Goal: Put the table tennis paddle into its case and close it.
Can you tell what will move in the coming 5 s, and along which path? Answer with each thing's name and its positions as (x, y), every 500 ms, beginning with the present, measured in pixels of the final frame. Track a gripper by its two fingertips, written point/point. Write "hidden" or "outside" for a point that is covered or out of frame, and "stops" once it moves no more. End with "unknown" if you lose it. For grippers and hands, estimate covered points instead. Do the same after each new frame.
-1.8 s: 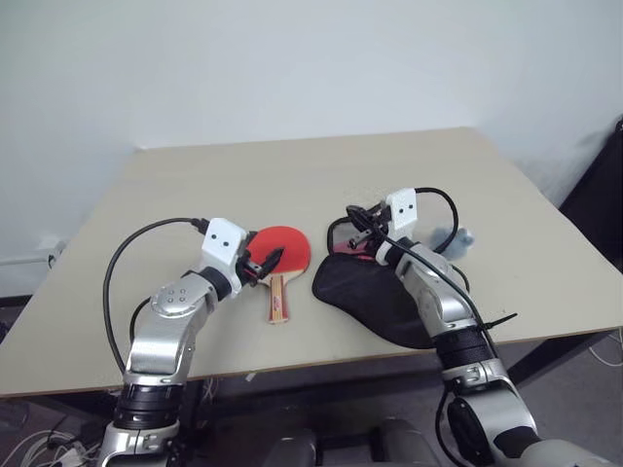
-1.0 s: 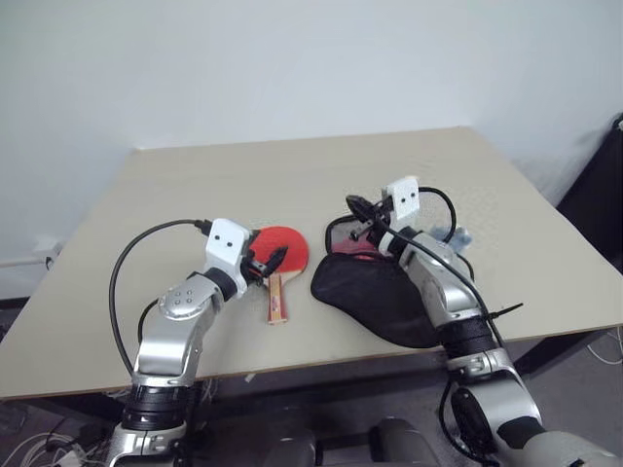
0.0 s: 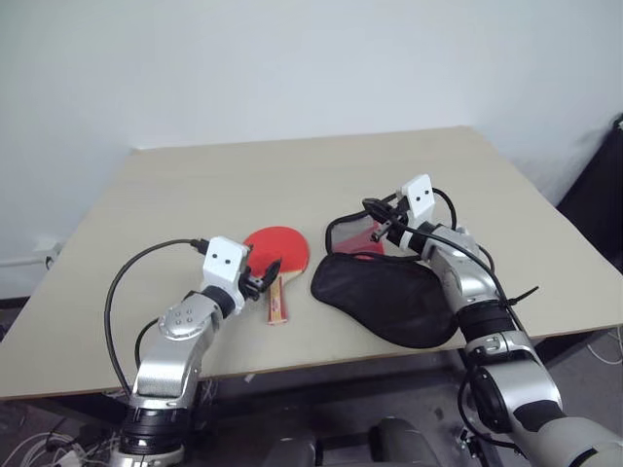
red table tennis paddle: (275, 267) (275, 267) (275, 267) (275, 267) (275, 267) (278, 265) (275, 258) (292, 237) (326, 211) (370, 248) (399, 283)
left gripper: (250, 246)/(281, 259) (248, 279)/(283, 283) (256, 289)/(295, 290) (258, 292)/(297, 290) (264, 291)/(293, 289) (270, 290)/(287, 289) (267, 282)/(282, 282) (275, 263)/(289, 267) (292, 239)/(305, 249) (326, 256)/(332, 271) (350, 272)/(350, 291)
right gripper: (362, 202)/(367, 199) (352, 212)/(357, 209) (348, 211)/(353, 208) (348, 210)/(353, 208) (349, 209)/(354, 206) (349, 208)/(354, 205) (351, 207)/(355, 204) (372, 189)/(377, 185) (407, 160)/(412, 157) (454, 163)/(459, 161) (484, 170)/(489, 167)

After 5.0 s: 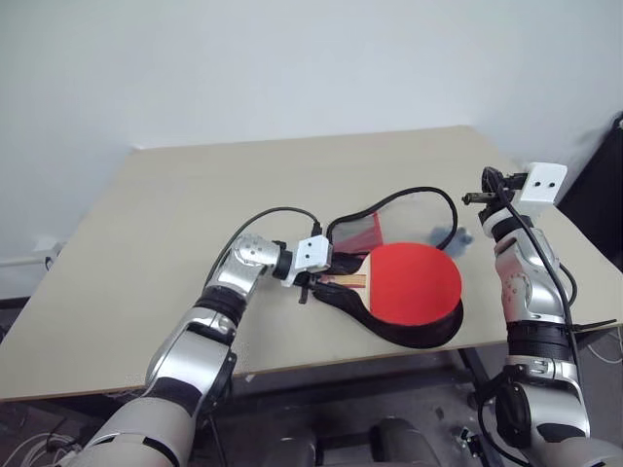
red table tennis paddle: (399, 283) (400, 294) (398, 299) stops
left gripper: (350, 272)/(350, 291) (350, 280)/(349, 298) (349, 283)/(348, 301) (350, 282)/(349, 301) (364, 273)/(359, 304) (372, 246)/(369, 273) (372, 225)/(380, 245) (350, 219)/(359, 227) (333, 226)/(338, 230) (336, 237)/(341, 242) (343, 240)/(348, 245)
right gripper: (484, 170)/(489, 167) (488, 172)/(493, 169) (490, 176)/(495, 173) (494, 185)/(499, 182) (496, 190)/(501, 188) (488, 193)/(493, 191) (475, 205)/(480, 202) (465, 212)/(470, 209) (453, 220)/(458, 217) (445, 227)/(450, 224) (448, 226)/(453, 223)

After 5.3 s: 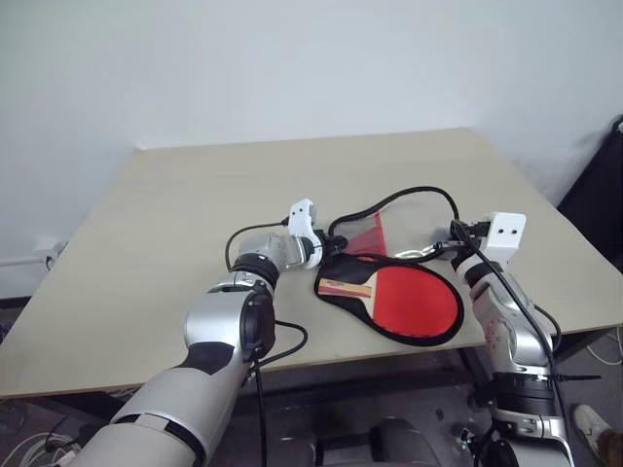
black and red paddle case: (391, 268) (391, 268) (391, 267) (390, 267) (390, 265) (390, 263) (390, 264) (390, 266) (392, 282) (393, 294) (392, 292)
left gripper: (343, 238)/(348, 243) (335, 236)/(340, 241) (337, 232)/(342, 237) (338, 228)/(343, 232) (329, 214)/(334, 219) (305, 184)/(310, 189) (300, 183)/(306, 187) (301, 184)/(307, 189) (303, 185)/(309, 190) (305, 186)/(311, 191) (309, 187)/(315, 191)
right gripper: (451, 224)/(456, 221) (448, 225)/(453, 222) (446, 219)/(451, 216) (444, 213)/(449, 208) (443, 208)/(448, 203) (448, 203)/(453, 199) (438, 210)/(442, 206) (427, 218)/(431, 214) (424, 270)/(426, 266) (426, 317)/(426, 311) (429, 323)/(428, 312)

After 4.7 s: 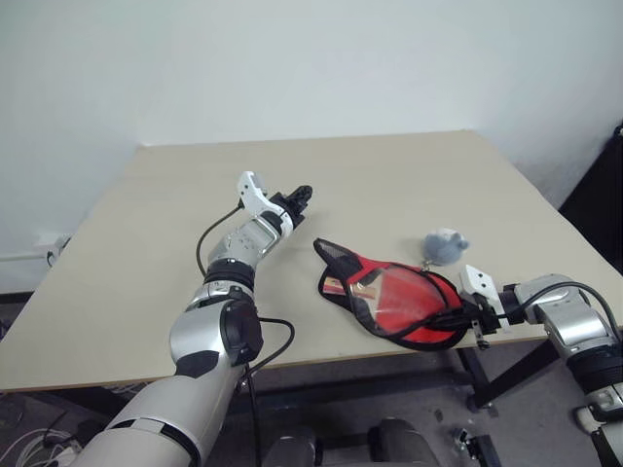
left gripper: (307, 186)/(312, 191) (311, 187)/(317, 191) (313, 189)/(319, 192) (330, 201)/(335, 204) (351, 216)/(355, 219) (373, 252)/(378, 263) (395, 273)/(399, 289) (406, 282)/(409, 295) (407, 286)/(410, 293) stops
right gripper: (425, 324)/(425, 318) (432, 322)/(430, 308) (446, 328)/(446, 310) (455, 304)/(457, 286) (460, 271)/(465, 254) (446, 218)/(459, 205) (443, 210)/(460, 202) (442, 216)/(461, 210) (440, 219)/(459, 213) (442, 225)/(473, 219) (441, 227)/(483, 216)

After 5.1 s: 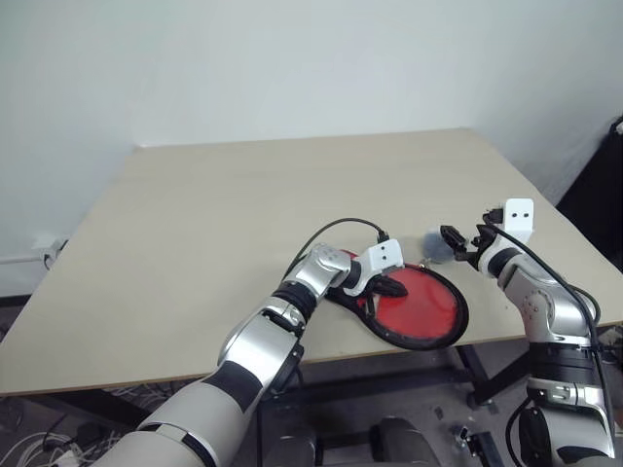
red table tennis paddle: (402, 299) (403, 299) (404, 300) (404, 300) (405, 300) (406, 300) (411, 302) (417, 303) (420, 304) (425, 304) (428, 304)
black and red paddle case: (395, 300) (396, 300) (397, 301) (397, 301) (398, 301) (400, 301) (405, 302) (411, 303) (413, 304) (418, 304) (420, 304)
blue-grey plush zipper charm: (443, 245) (443, 246) (444, 246) (443, 247) (451, 246) (466, 255) (484, 259) (496, 262) (501, 265) (507, 257) (509, 256)
left gripper: (405, 288)/(408, 294) (408, 289)/(410, 294) (410, 289)/(412, 295) (410, 289)/(412, 295) (411, 289)/(413, 295) (412, 289)/(414, 295) (414, 289)/(416, 295) (415, 289)/(417, 295) (416, 289)/(418, 295) (420, 292)/(423, 298) (422, 294)/(425, 300)
right gripper: (440, 228)/(485, 215) (432, 236)/(471, 223) (424, 243)/(458, 231) (428, 247)/(447, 237) (442, 250)/(452, 241) (458, 260)/(465, 250) (476, 264)/(482, 254) (486, 268)/(492, 259) (489, 272)/(494, 262) (496, 265)/(501, 255) (499, 264)/(504, 254)

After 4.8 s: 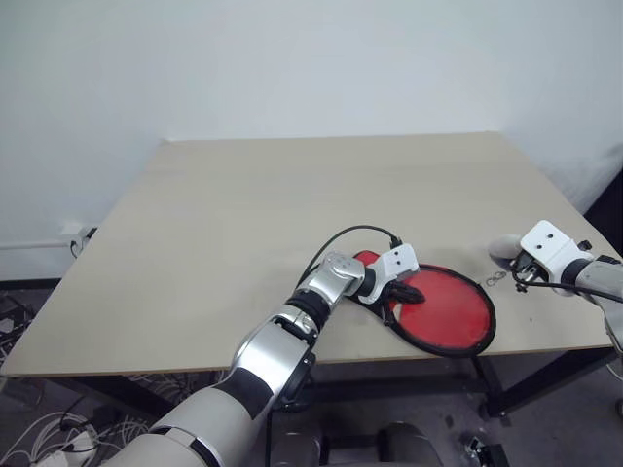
blue-grey plush zipper charm: (510, 252) (508, 261) (507, 270) (512, 281) (521, 298) (525, 316) (524, 330) (512, 343) (483, 352) (439, 342) (402, 326)
right gripper: (500, 260)/(505, 250) (496, 269)/(501, 259) (491, 278)/(497, 269) (496, 290)/(501, 280) (507, 308)/(511, 297) (510, 327)/(513, 316) (513, 343)/(514, 331) (510, 355)/(510, 342) (485, 363)/(486, 349) (439, 353)/(441, 340) (400, 335)/(403, 323)

